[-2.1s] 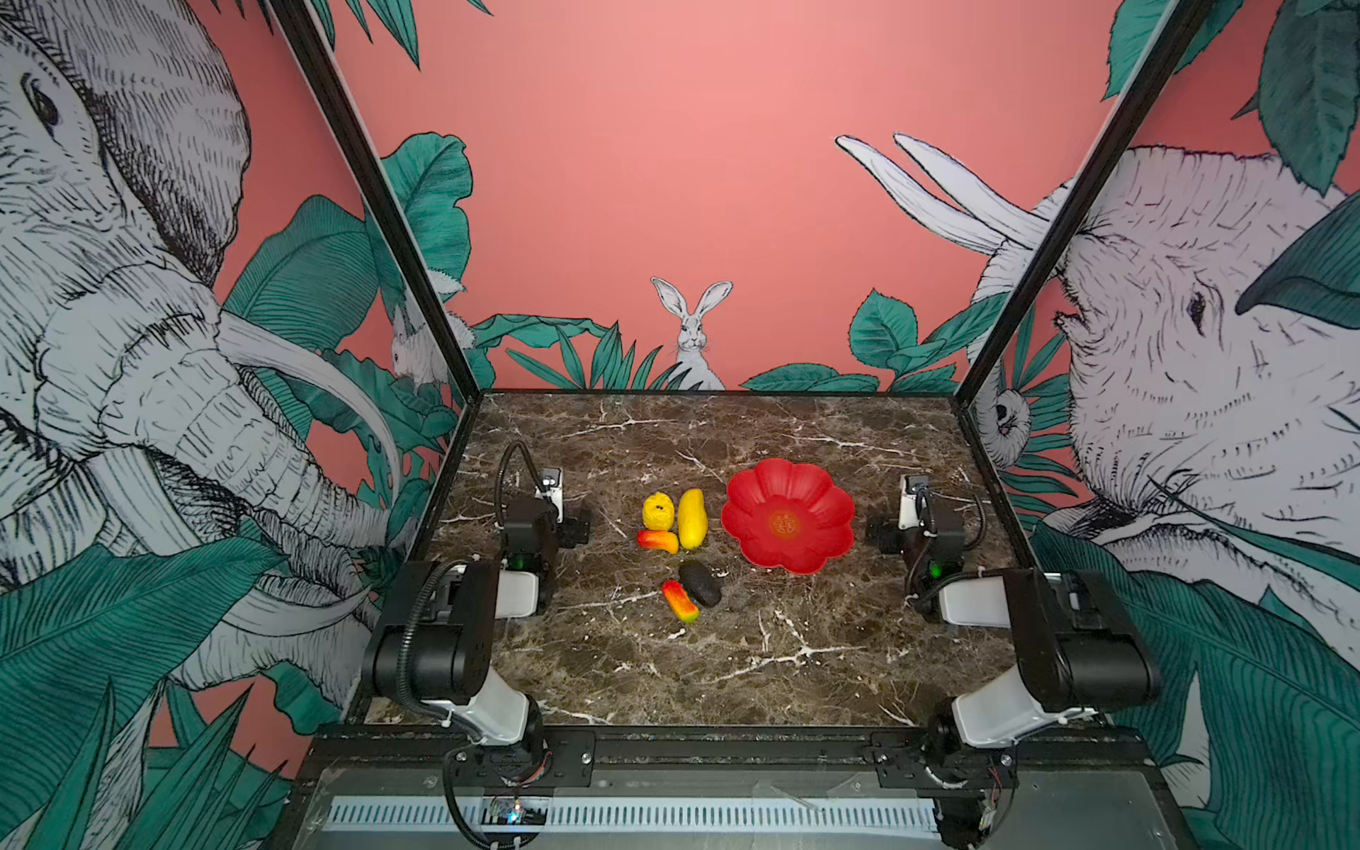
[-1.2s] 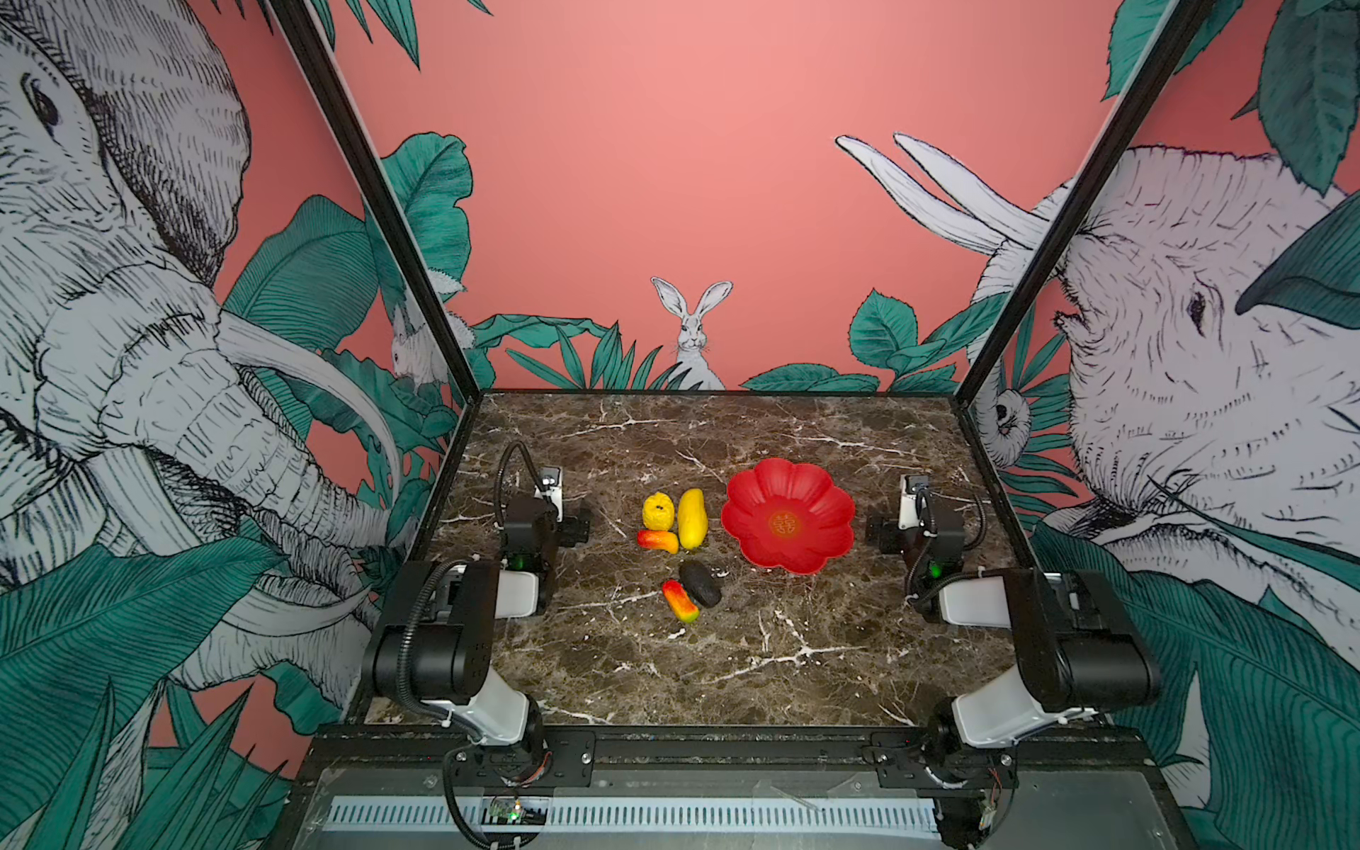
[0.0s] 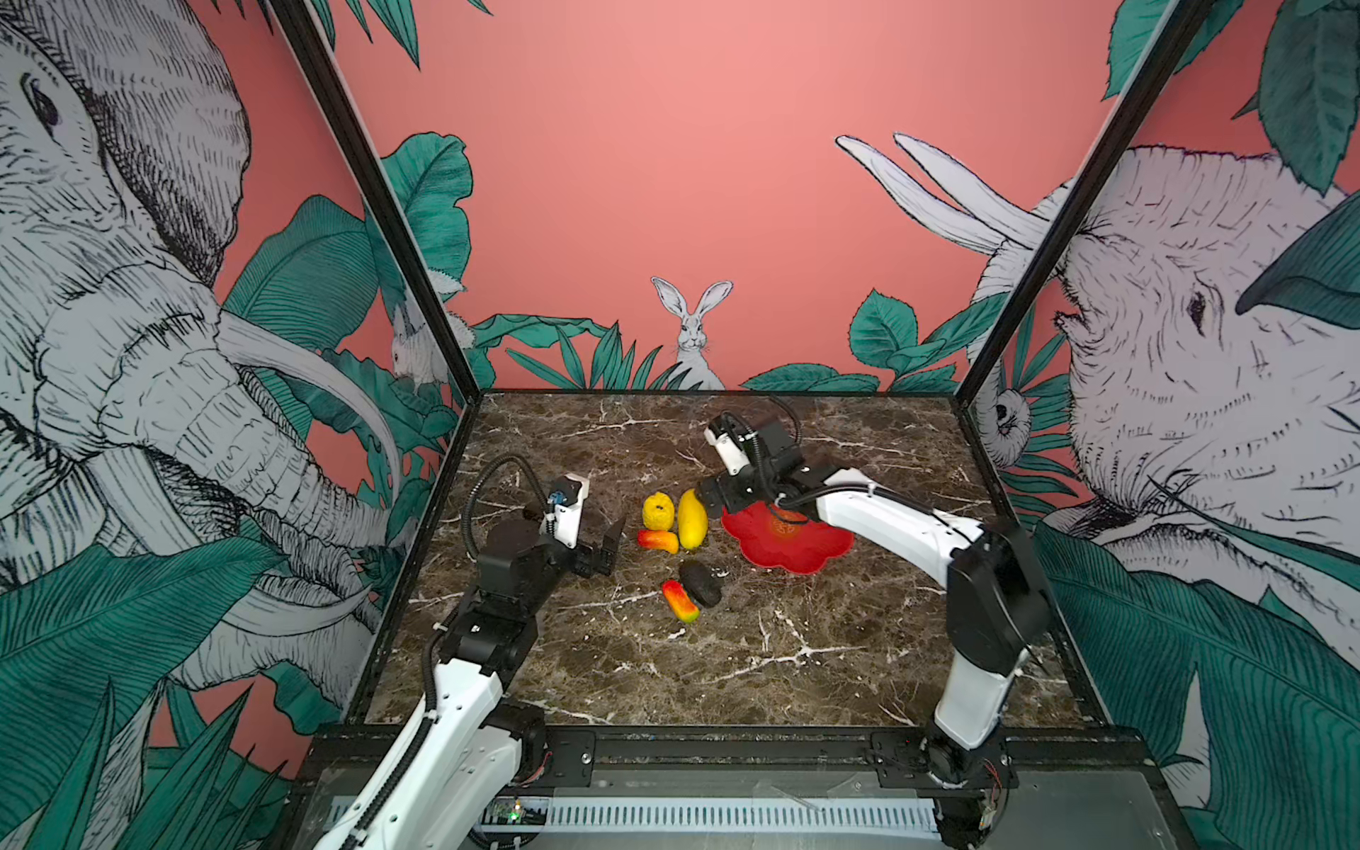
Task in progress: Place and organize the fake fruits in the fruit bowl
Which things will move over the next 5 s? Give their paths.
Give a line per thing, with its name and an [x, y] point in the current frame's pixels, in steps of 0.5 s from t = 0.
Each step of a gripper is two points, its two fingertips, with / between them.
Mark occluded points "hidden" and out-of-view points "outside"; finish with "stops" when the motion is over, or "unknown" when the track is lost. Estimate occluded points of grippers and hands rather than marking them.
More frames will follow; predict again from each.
long yellow fruit: [691, 518] [691, 518] [691, 518] [694, 518] [714, 508] [788, 487] [804, 513] [811, 514] [812, 514] hidden hidden
right gripper: [695, 495]/[729, 476] [681, 512]/[717, 496] [677, 516]/[711, 502] [681, 520]/[710, 507] [702, 510]/[730, 500] [776, 491]/[804, 481] [792, 515]/[819, 506] [791, 516]/[828, 506] [744, 503]/[782, 489] [644, 512]/[680, 495] [639, 513]/[675, 498]

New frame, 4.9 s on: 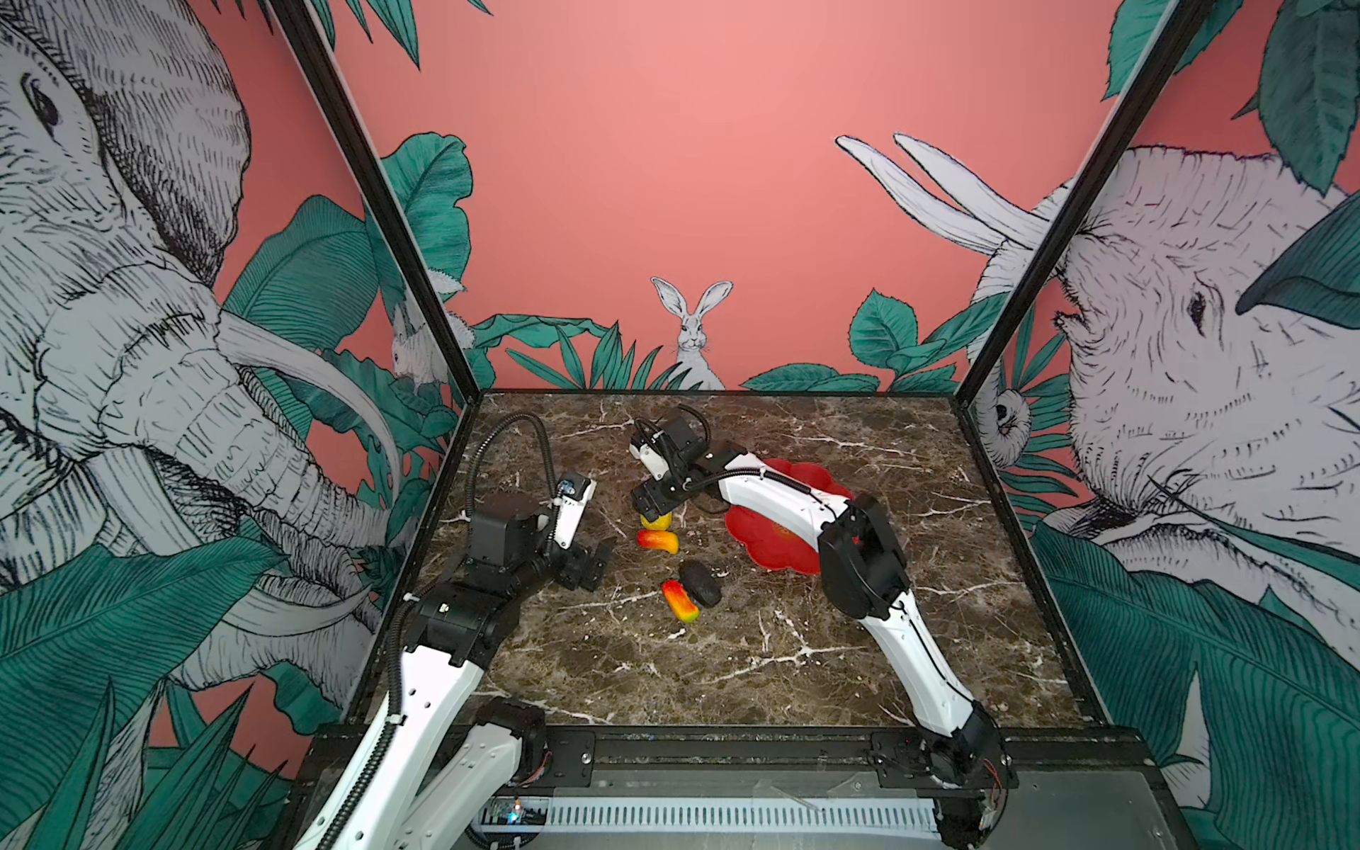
round yellow fruit: [657, 512] [659, 512] [675, 485] [767, 484] [776, 491] [780, 491] [780, 491] hidden [780, 491] stops
right gripper: [638, 512]/[676, 497] [643, 514]/[674, 501] [662, 485]/[690, 472] [754, 487]/[782, 476] [761, 495]/[791, 483] [764, 495]/[795, 484] [753, 497]/[793, 481] [698, 521]/[732, 498] [685, 587]/[718, 564] [690, 590]/[716, 573] [702, 571]/[728, 554]

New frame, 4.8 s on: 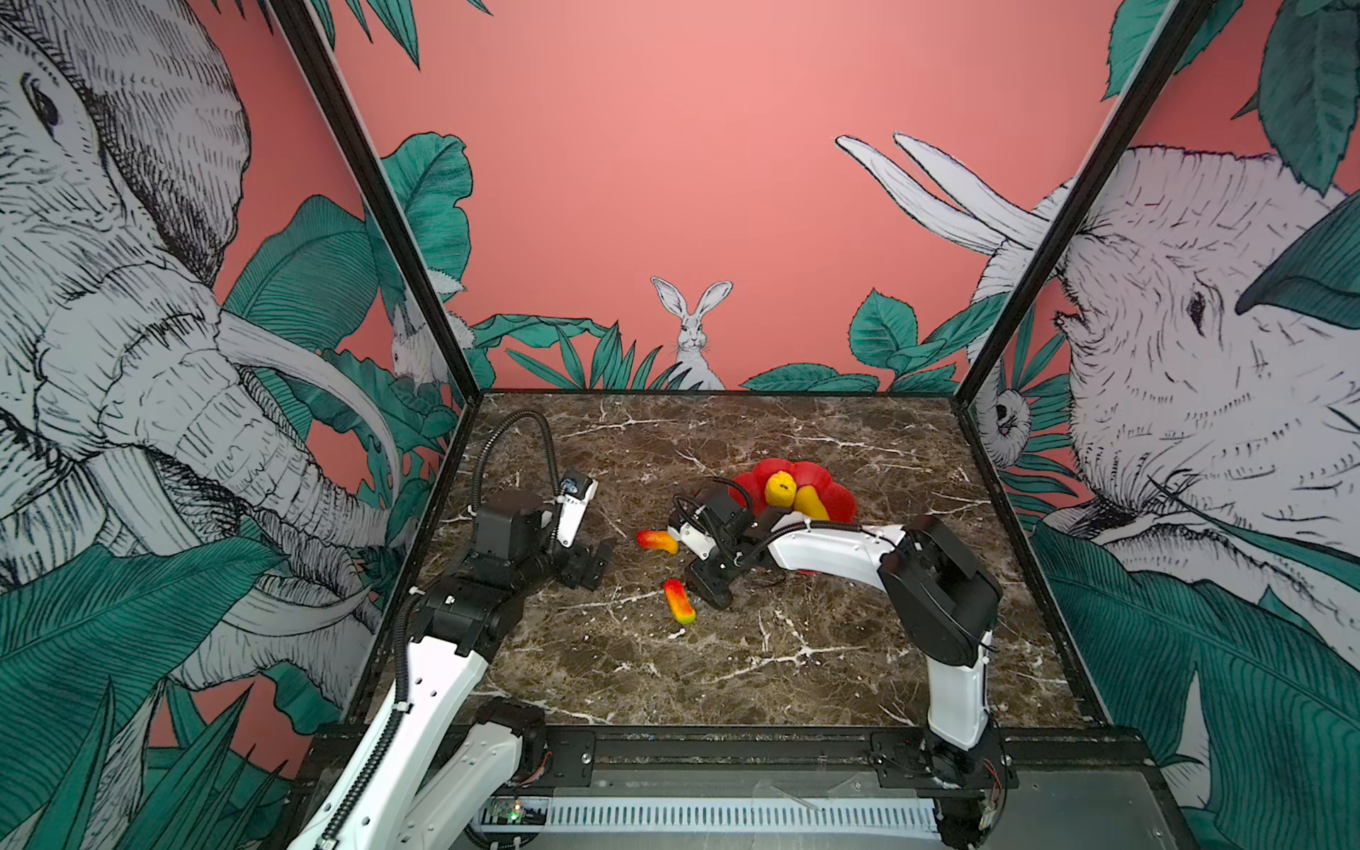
dark avocado: [710, 586] [734, 543] [771, 529] [790, 533] [791, 534] hidden hidden hidden [791, 531] [791, 531] hidden
right gripper: [693, 589]/[718, 572] [717, 544]/[744, 527] [755, 532]/[783, 516] [773, 538]/[802, 525] [771, 542]/[806, 529] [768, 541]/[808, 527] [755, 538]/[795, 521] [693, 571]/[732, 548] [651, 609]/[693, 586] [664, 610]/[693, 592] [685, 563]/[712, 546]

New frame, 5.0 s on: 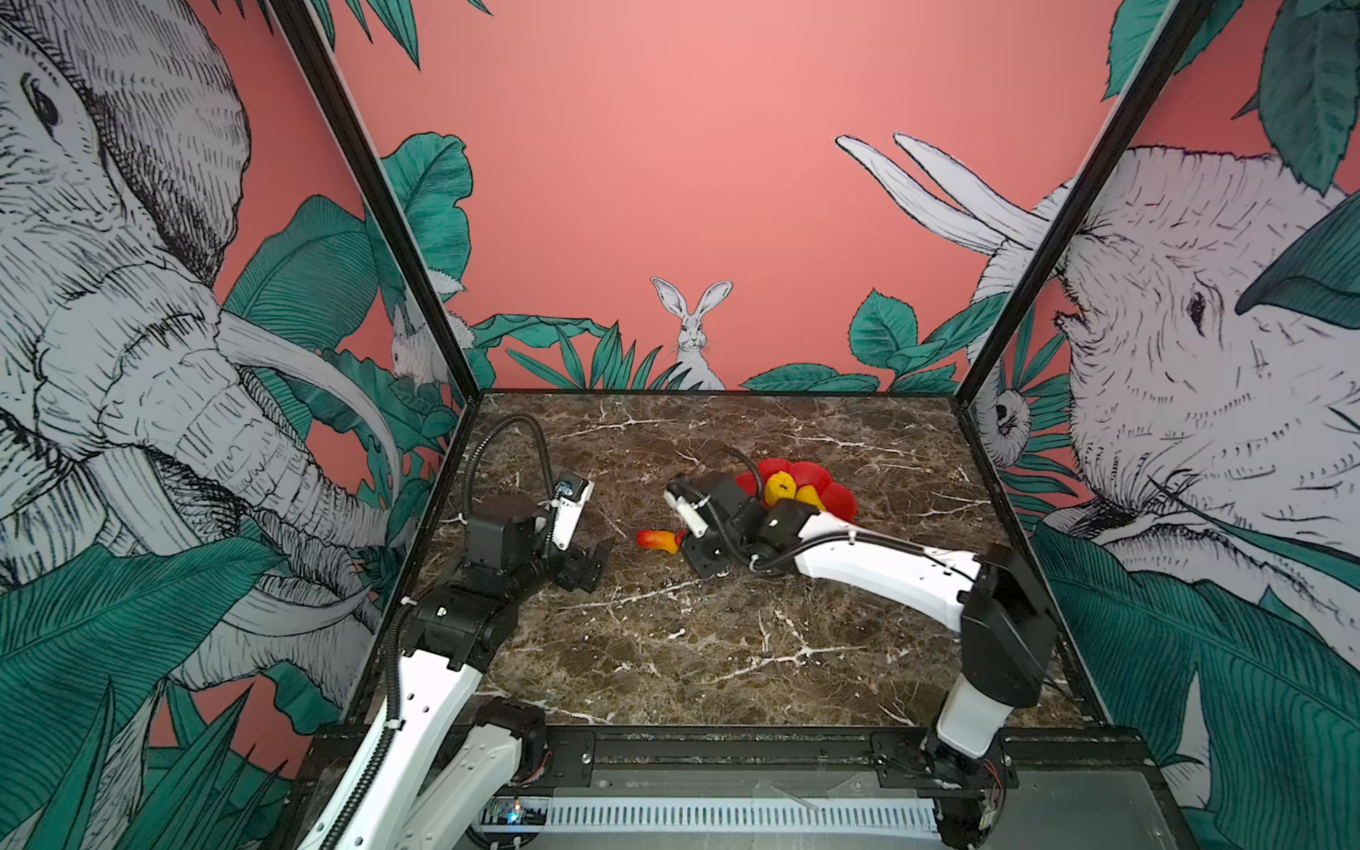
red-orange mango: [657, 542] [657, 542] [657, 542] [657, 542] hidden hidden [657, 533] [690, 517] [732, 504] [753, 505] [757, 507]
right gripper: [686, 559]/[714, 542] [732, 548]/[758, 534] [754, 543]/[784, 529] [718, 542]/[754, 522] [658, 557]/[690, 528] [639, 561]/[664, 532] [649, 549]/[669, 525] [685, 530]/[704, 508] [726, 515]/[747, 496] [743, 515]/[767, 499] [745, 516]/[771, 501]

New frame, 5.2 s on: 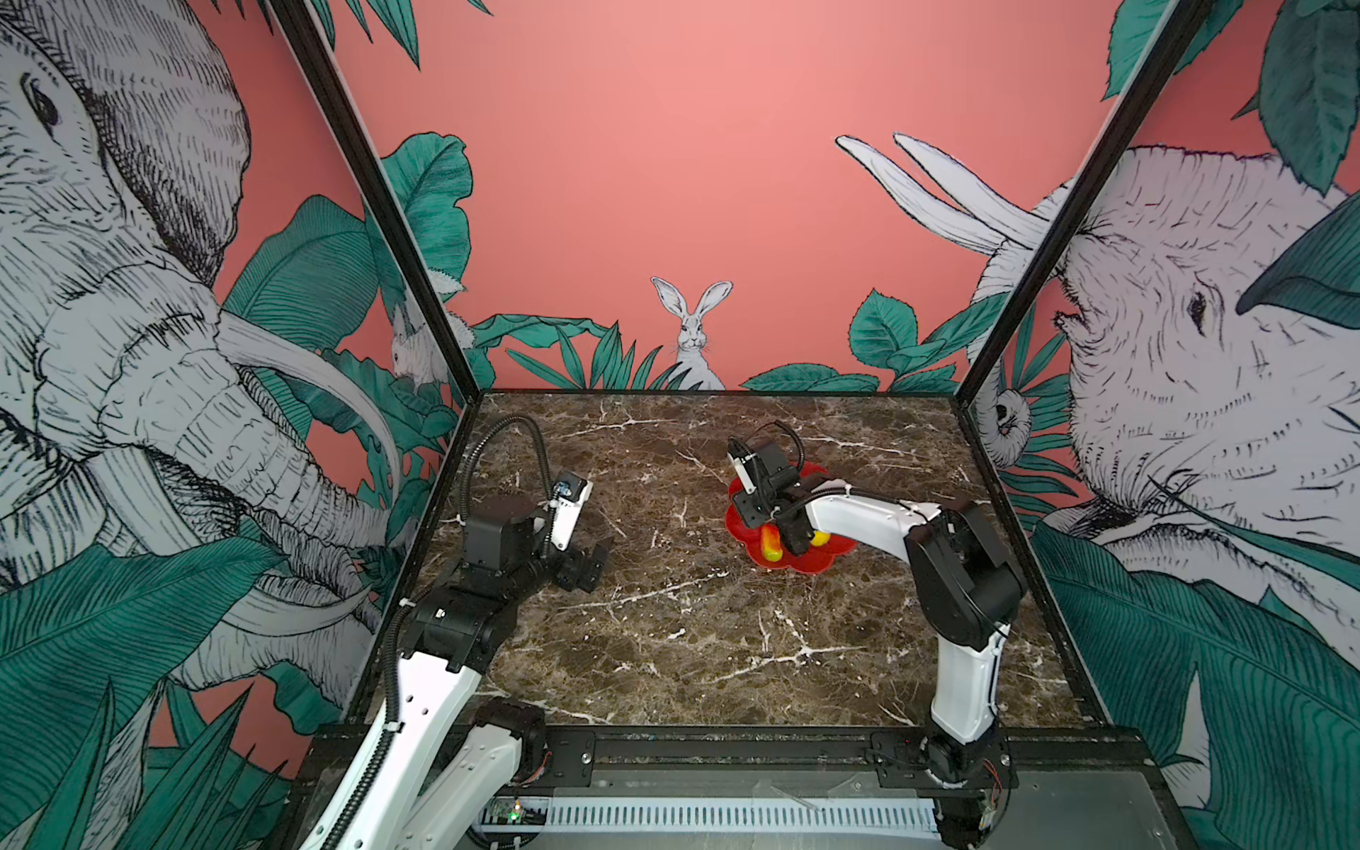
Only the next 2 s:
left gripper: [610, 540]/[559, 525] [593, 525]/[535, 518] [580, 521]/[525, 521] [583, 511]/[528, 511] [584, 510]/[529, 510]
right gripper: [744, 516]/[773, 499] [795, 495]/[844, 484] [871, 535]/[927, 535] [878, 520]/[933, 522] [878, 516]/[933, 518]

